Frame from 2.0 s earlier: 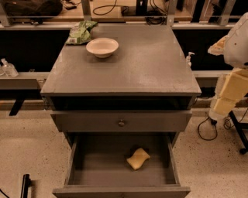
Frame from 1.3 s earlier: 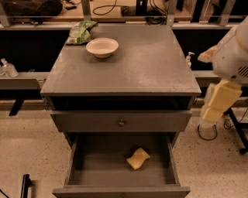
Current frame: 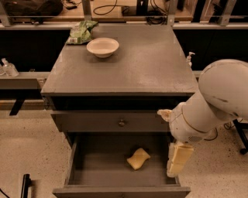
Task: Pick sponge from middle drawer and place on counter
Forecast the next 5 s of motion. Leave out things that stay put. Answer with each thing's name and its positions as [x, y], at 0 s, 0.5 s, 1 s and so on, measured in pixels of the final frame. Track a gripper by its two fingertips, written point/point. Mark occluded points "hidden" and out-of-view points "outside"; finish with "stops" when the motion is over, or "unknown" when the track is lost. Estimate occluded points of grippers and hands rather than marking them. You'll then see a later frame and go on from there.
robot gripper: [158, 112]/[170, 175] [157, 116]/[169, 177] [157, 121]/[168, 179] [154, 128]/[162, 182] [145, 140]/[149, 189] [142, 143]/[141, 188] [144, 145]/[141, 186] [145, 143]/[142, 184] [150, 140]/[147, 179] [150, 140]/[147, 177] [147, 140]/[145, 175]

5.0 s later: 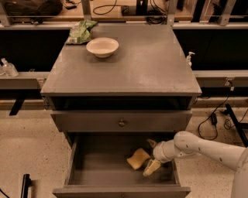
yellow sponge: [138, 159] [138, 158] [138, 158] [135, 157] [133, 155] [131, 155] [128, 155] [135, 142] [141, 128] [147, 107] [150, 85]
robot gripper: [147, 140]/[145, 175] [148, 142]/[145, 171] [145, 147]/[143, 164] [143, 151]/[142, 158] [142, 151]/[141, 156] [140, 150]/[140, 156] [139, 148]/[138, 155] [147, 134]/[146, 141] [155, 119]/[154, 126] [159, 98]/[159, 105] [164, 77]/[163, 84]

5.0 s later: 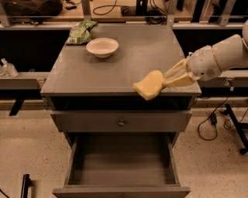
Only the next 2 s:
yellow sponge: [150, 85] [154, 74] [155, 67] [154, 64] [153, 68]
robot gripper: [164, 77]/[163, 84] [167, 69]/[165, 75] [167, 64]/[164, 68] [168, 61]/[162, 67] [170, 59]/[158, 71]

